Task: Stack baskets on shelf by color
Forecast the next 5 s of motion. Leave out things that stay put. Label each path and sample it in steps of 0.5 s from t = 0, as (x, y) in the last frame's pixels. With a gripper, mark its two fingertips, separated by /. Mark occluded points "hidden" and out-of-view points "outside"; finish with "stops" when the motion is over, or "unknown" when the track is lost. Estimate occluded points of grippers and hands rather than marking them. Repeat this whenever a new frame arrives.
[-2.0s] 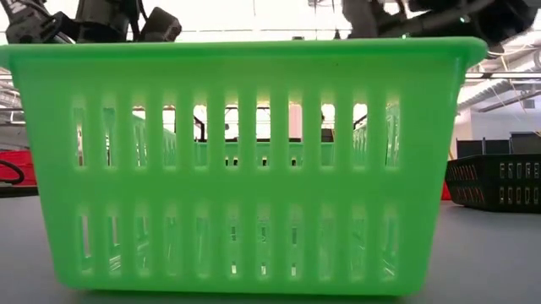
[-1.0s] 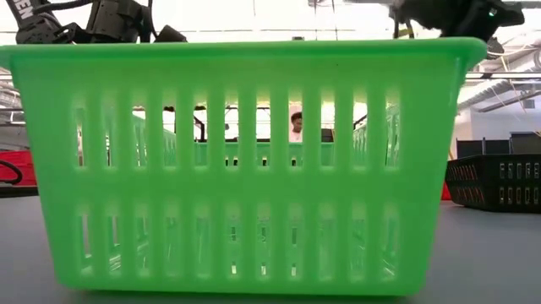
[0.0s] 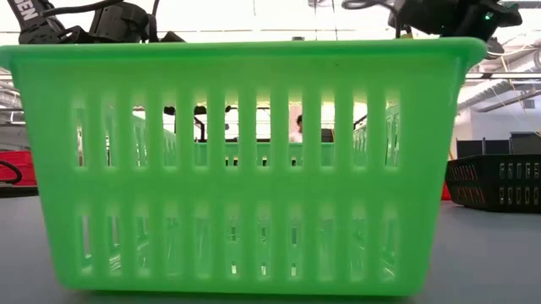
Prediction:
red plastic basket: (407, 176) (407, 176) (407, 176) (407, 176) (407, 176) (407, 176) (410, 175) (421, 172) (422, 171) (434, 167) (454, 160)
left gripper: (171, 139)/(216, 139) (156, 115)/(198, 115) (173, 97)/(216, 97) (299, 93)/(329, 92) (380, 117)/(407, 112) (392, 163)/(429, 159) (389, 173)/(415, 171) (389, 172)/(399, 171) (389, 171)/(397, 171) (395, 163)/(404, 163) (406, 150)/(414, 150)
right gripper: (389, 127)/(427, 127) (399, 132)/(437, 132) (410, 118)/(444, 117) outside outside outside outside outside outside outside outside

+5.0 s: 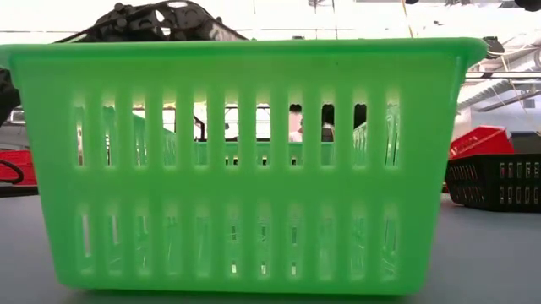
red plastic basket: (454, 160) (435, 74) (412, 8) hidden hidden (216, 128) (216, 137) (216, 125) (212, 133) (213, 136) (216, 150)
left gripper: (406, 150)/(414, 150) (399, 73)/(407, 71) (380, 16)/(387, 13) (294, 45)/(301, 43) (224, 83)/(231, 83) (196, 121)/(202, 120) (193, 126)/(199, 125) (193, 117)/(199, 117) (186, 121)/(193, 120) (185, 122)/(194, 122) (179, 123)/(214, 123)

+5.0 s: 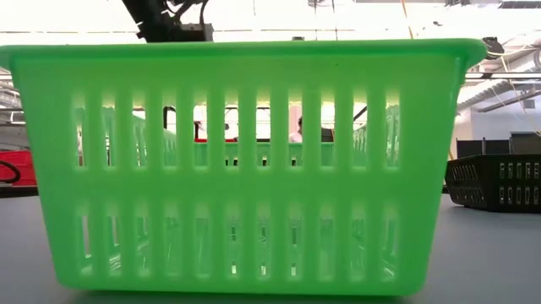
left gripper: (179, 123)/(214, 123) (179, 110)/(221, 110) (189, 149)/(233, 147) (220, 148)/(261, 142) (283, 84)/(317, 76) (236, 95)/(283, 89) (199, 100)/(255, 97) (180, 97)/(236, 95) (174, 92)/(226, 91) (218, 79)/(251, 75) (248, 64)/(273, 58)

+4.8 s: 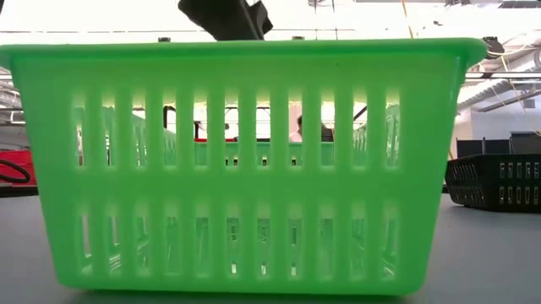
left gripper: (245, 72)/(266, 66) (253, 53)/(284, 45) (260, 33)/(301, 24) (248, 32)/(293, 21) (207, 57)/(247, 43) (167, 81)/(201, 65) (142, 96)/(173, 78) outside outside (292, 134)/(334, 127) (285, 186)/(329, 182)

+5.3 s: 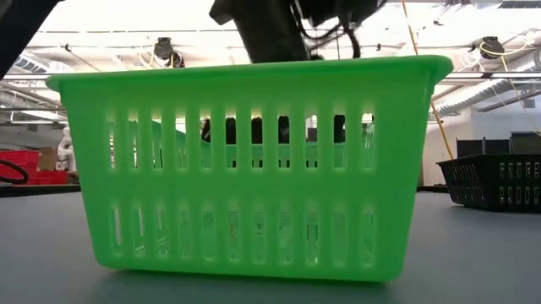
black plastic basket: (272, 182) (272, 182) (272, 182) (272, 182) (272, 182) (272, 182) (266, 100) (261, 31) (260, 0) (285, 24) (295, 45)
left gripper: (275, 198)/(321, 194) (270, 198)/(312, 196) (274, 188)/(311, 185) (283, 152)/(319, 148) (284, 160)/(316, 156) (287, 178)/(300, 176) (290, 89)/(298, 86) (292, 27)/(299, 23) outside outside (301, 44)/(308, 42)

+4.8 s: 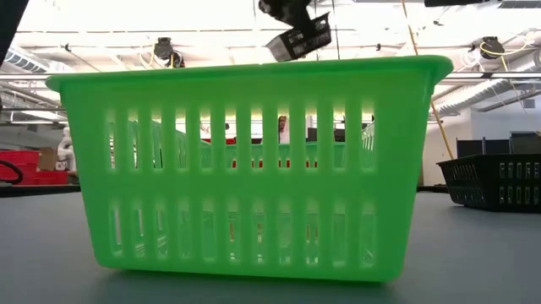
black plastic basket: (299, 38) (289, 56) (279, 74) (269, 106) (269, 123) (269, 128) (269, 131) (269, 139) (269, 149) stops
left gripper: (307, 37)/(314, 35) (292, 54)/(299, 52) (277, 72)/(284, 69) (265, 102)/(271, 101) (266, 117)/(273, 116) (266, 123)/(272, 121) (260, 126)/(279, 124) (257, 122)/(285, 121) (261, 131)/(281, 128) (259, 105)/(276, 103) (255, 20)/(260, 17)

